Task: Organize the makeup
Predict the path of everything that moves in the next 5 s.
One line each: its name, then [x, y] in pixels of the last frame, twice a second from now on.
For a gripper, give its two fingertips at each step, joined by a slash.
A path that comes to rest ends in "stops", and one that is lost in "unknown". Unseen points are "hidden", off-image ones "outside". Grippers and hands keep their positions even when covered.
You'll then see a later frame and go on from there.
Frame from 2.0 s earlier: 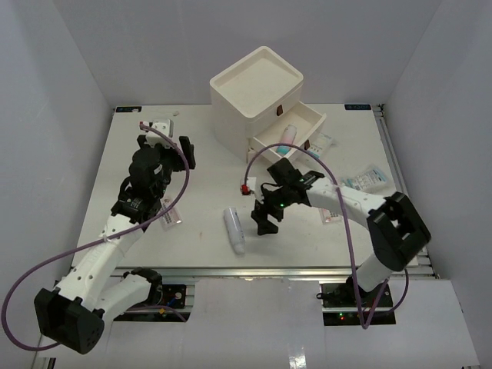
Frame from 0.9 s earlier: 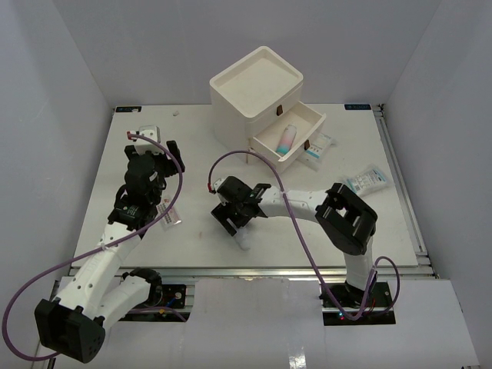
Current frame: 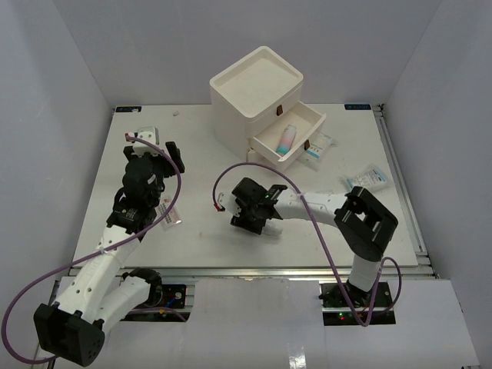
white cosmetic bottle: [258, 226] [278, 183] hidden [296, 125] hidden hidden [287, 130] [283, 129] [277, 128] stops
pink and teal bottle: [287, 139] [287, 139] [287, 139] [290, 142] [291, 142] [291, 142] [291, 142] [286, 142] [278, 142] stops
cream middle drawer: [289, 136] [289, 136] [289, 136] [289, 136] [289, 136] [289, 136] [288, 136] [284, 135] [277, 136] stops
robot's left gripper: [151, 151]/[177, 148] [150, 150]/[176, 147] [151, 150]/[177, 148] [151, 149]/[177, 147] [154, 149]/[180, 148] [168, 150]/[193, 152] [171, 150]/[195, 153] [172, 151]/[196, 154] [177, 152]/[201, 156] [206, 113]/[226, 108] [217, 112]/[232, 103]
robot's right gripper: [251, 230]/[254, 218] [265, 192]/[266, 179] [283, 131]/[282, 118] [286, 129]/[281, 107] [288, 121]/[292, 97] [313, 137]/[314, 137] [313, 147]/[313, 147] [306, 144]/[306, 144] [298, 142]/[298, 142] stops

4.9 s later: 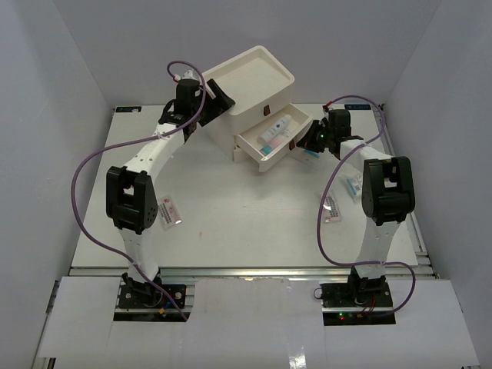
white cosmetic bottle: [274, 129] [274, 129] [272, 129] [271, 128] [269, 128] [267, 127] [270, 129] [284, 152] [289, 165] [291, 158] [291, 148]
pink and teal bottle: [275, 142] [274, 143] [272, 142] [270, 142] [268, 141] [266, 140] [270, 143] [278, 164] [279, 175] [284, 168] [290, 158]
cream drawer organizer: [248, 101] [248, 101] [247, 101] [246, 101] [245, 101] [243, 101] [250, 102] [276, 117] [290, 124] [284, 119] [274, 112]
cream middle drawer: [274, 137] [273, 137] [272, 136] [270, 136] [268, 135] [266, 135] [270, 138] [285, 158] [290, 168] [293, 163] [294, 154]
cream bottom drawer: [254, 136] [253, 136] [252, 136] [251, 135] [250, 135] [248, 135] [253, 136] [276, 147] [287, 153] [284, 149] [276, 145]
robot's left gripper: [217, 113]/[233, 102] [218, 112]/[232, 103] [218, 111]/[232, 104] [217, 110]/[230, 103] [216, 110]/[229, 102] [215, 109]/[227, 102] [217, 111]/[229, 104] [242, 119]/[253, 115] [247, 120]/[256, 117] [246, 120]/[254, 116] [240, 123]/[248, 117]
robot's right gripper: [296, 144]/[296, 144] [290, 150]/[290, 150] [287, 150]/[287, 150] [276, 158]/[277, 158] [270, 159]/[271, 160] [266, 160]/[267, 160] [263, 168]/[267, 166] [279, 165]/[279, 143] [291, 172]/[291, 153] [304, 158]/[309, 144] [303, 128]/[312, 115]

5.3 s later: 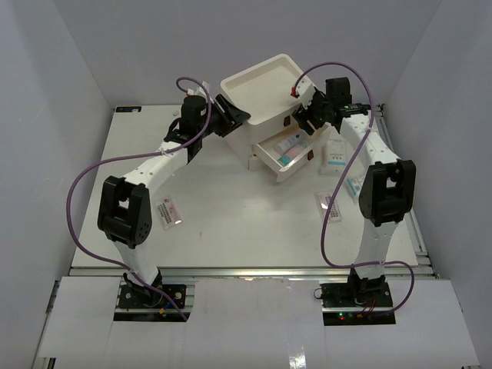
white cosmetic bottle: [291, 141] [296, 138] [296, 138] [296, 138] [296, 138] [293, 137] [285, 136] [284, 134] hidden hidden hidden
pink and teal bottle: [294, 153] [295, 151] [295, 151] [295, 151] [295, 151] [289, 150] [277, 146] [277, 141] hidden hidden hidden
cream middle drawer: [293, 149] [294, 147] [294, 147] [294, 147] [294, 146] [291, 146] [284, 144] [282, 140] [281, 134] [280, 127] [279, 125]
robot's left gripper: [242, 123]/[250, 116] [243, 124]/[252, 114] [243, 124]/[253, 114] [243, 124]/[253, 114] [244, 123]/[253, 114] [244, 121]/[252, 112] [242, 119]/[250, 110] [244, 119]/[252, 111] [248, 120]/[256, 112] [252, 123]/[261, 115] [247, 113]/[260, 103]
robot's right gripper: [299, 127]/[310, 112] [317, 138]/[330, 127] [312, 162]/[322, 162] [308, 156]/[319, 149] [308, 157]/[312, 154] [297, 161]/[298, 160] [291, 159]/[291, 159] [293, 151]/[293, 151] [292, 135]/[292, 135] [289, 133]/[295, 129] [305, 137]/[318, 123]

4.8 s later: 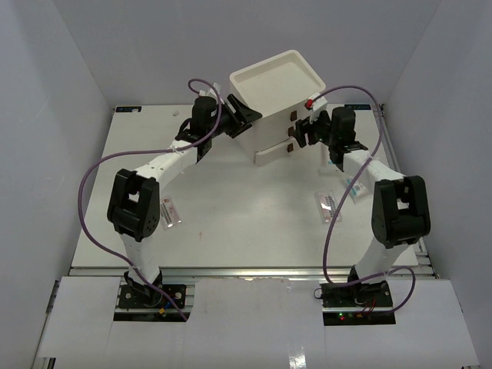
robot's left gripper: [251, 124]/[261, 115] [235, 105]/[253, 97] [191, 147]/[214, 151] [186, 155]/[209, 159] stops
robot's right gripper: [293, 132]/[306, 123] [301, 155]/[312, 142] [290, 157]/[305, 148] [286, 147]/[299, 143] [288, 146]/[290, 145] [293, 149]/[293, 149] [305, 168]/[305, 168] [290, 160]/[304, 155] [287, 156]/[296, 153] [291, 153]/[291, 153] [298, 160]/[298, 160]

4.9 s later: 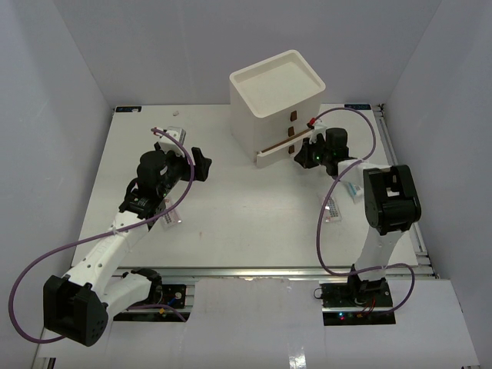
cream bottom drawer: [282, 142] [282, 142] [282, 142] [281, 141] [285, 145] [291, 151] [293, 154] stops
robot's right gripper: [295, 158]/[295, 158] [289, 157]/[303, 152] [287, 151]/[296, 149] [289, 150]/[290, 150] [292, 154]/[292, 154] [301, 163]/[301, 163] [303, 174]/[311, 172] [311, 172]/[327, 162] [323, 188]/[339, 176] [326, 210]/[343, 199] [322, 208]/[340, 201]

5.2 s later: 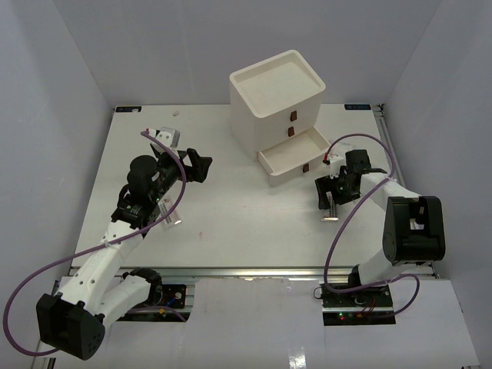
clear pink eyelash case: [328, 207] [328, 207] [328, 208] [327, 207] [326, 187] hidden hidden hidden [303, 148] stops
robot's left gripper: [187, 151]/[211, 158] [187, 151]/[211, 158] [187, 151]/[211, 158] [187, 151]/[211, 158] [187, 151]/[211, 158] [187, 151]/[210, 157] [186, 151]/[209, 157] [185, 151]/[209, 157] [186, 153]/[209, 158] [175, 203]/[197, 192] [155, 226]/[176, 214]
robot's right gripper: [320, 207]/[339, 201] [318, 206]/[337, 200] [316, 208]/[337, 202] [318, 206]/[335, 203] [316, 196]/[330, 187] [301, 159]/[306, 141] [300, 150]/[301, 133] [301, 153]/[303, 131] [292, 158]/[306, 135] [294, 189]/[304, 171] [295, 192]/[304, 173]

